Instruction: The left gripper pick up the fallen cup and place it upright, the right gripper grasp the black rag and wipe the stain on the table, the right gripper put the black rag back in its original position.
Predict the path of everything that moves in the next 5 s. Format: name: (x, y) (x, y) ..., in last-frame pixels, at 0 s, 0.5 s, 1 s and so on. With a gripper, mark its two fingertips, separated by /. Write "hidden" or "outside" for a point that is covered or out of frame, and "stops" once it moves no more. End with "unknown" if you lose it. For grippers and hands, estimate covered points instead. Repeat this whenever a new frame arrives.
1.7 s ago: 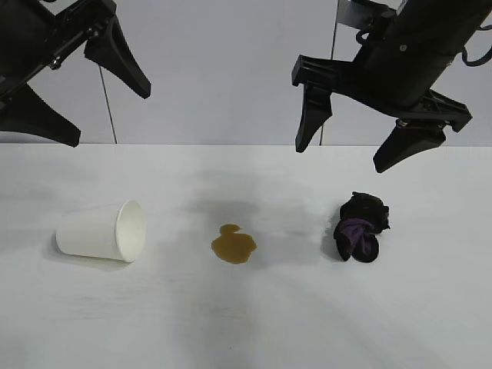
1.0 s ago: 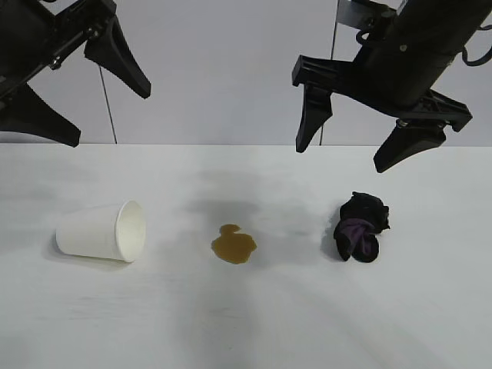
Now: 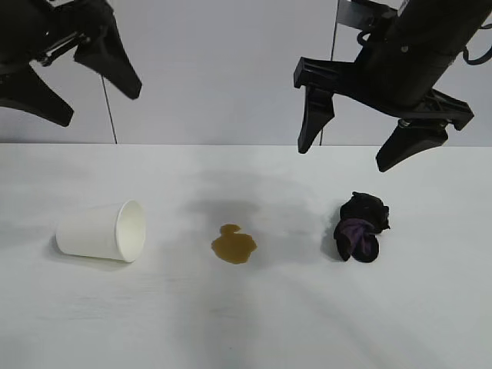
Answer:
white paper cup: (101, 231) (101, 231) (101, 231) (101, 232) (103, 234) (111, 190) (126, 141) (144, 205) (149, 233) (147, 241) (146, 248)
left gripper: (136, 97)/(68, 125) (131, 133)/(86, 170) (127, 168)/(103, 216) (123, 204)/(117, 260) (124, 225)/(124, 274) (135, 181)/(139, 211) (150, 133)/(153, 151) (161, 185)/(169, 210) (168, 195)/(177, 219) (173, 182)/(181, 198) (176, 167)/(179, 179)

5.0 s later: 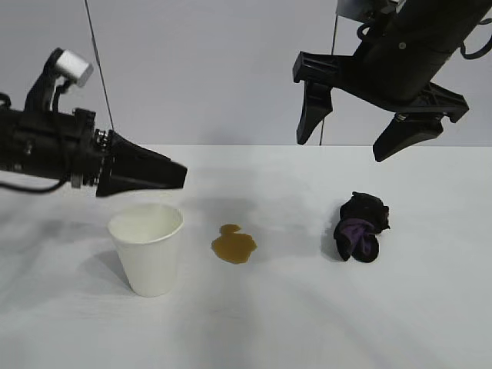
black and purple rag: (361, 227) (361, 227) (361, 227) (361, 227) (349, 217) (285, 204) (253, 207) (278, 219) (230, 249) (226, 237) (264, 223)
left gripper: (178, 169)/(184, 180) (150, 149)/(120, 167) (123, 130)/(61, 156) stops
right gripper: (301, 144)/(377, 161) (318, 162)/(395, 178) (334, 181)/(410, 197) (329, 209)/(388, 223) (333, 228)/(361, 234) (282, 226)/(290, 227) (251, 229)/(259, 229) (275, 238)/(283, 238) (220, 269)/(229, 270) (218, 255)/(226, 255) (262, 240)/(271, 240)

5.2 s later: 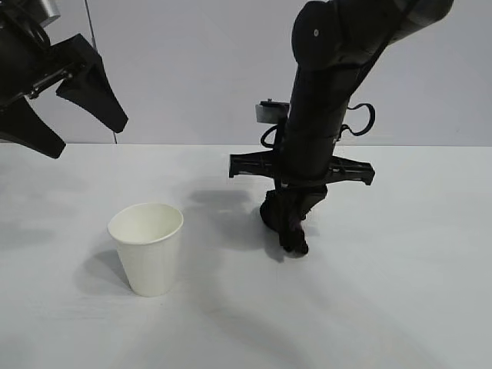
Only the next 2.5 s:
black and purple rag: (284, 221) (289, 226) (294, 231) (298, 235) stops
left gripper: (122, 130)/(60, 156) (122, 130)/(60, 158) (123, 131)/(60, 159) (124, 131)/(61, 161) (125, 129)/(62, 160) (137, 114)/(76, 154)
right gripper: (285, 238)/(294, 238) (294, 206)/(332, 214) (303, 174)/(371, 190) (305, 148)/(397, 173) (297, 140)/(386, 168) (293, 137)/(381, 167)

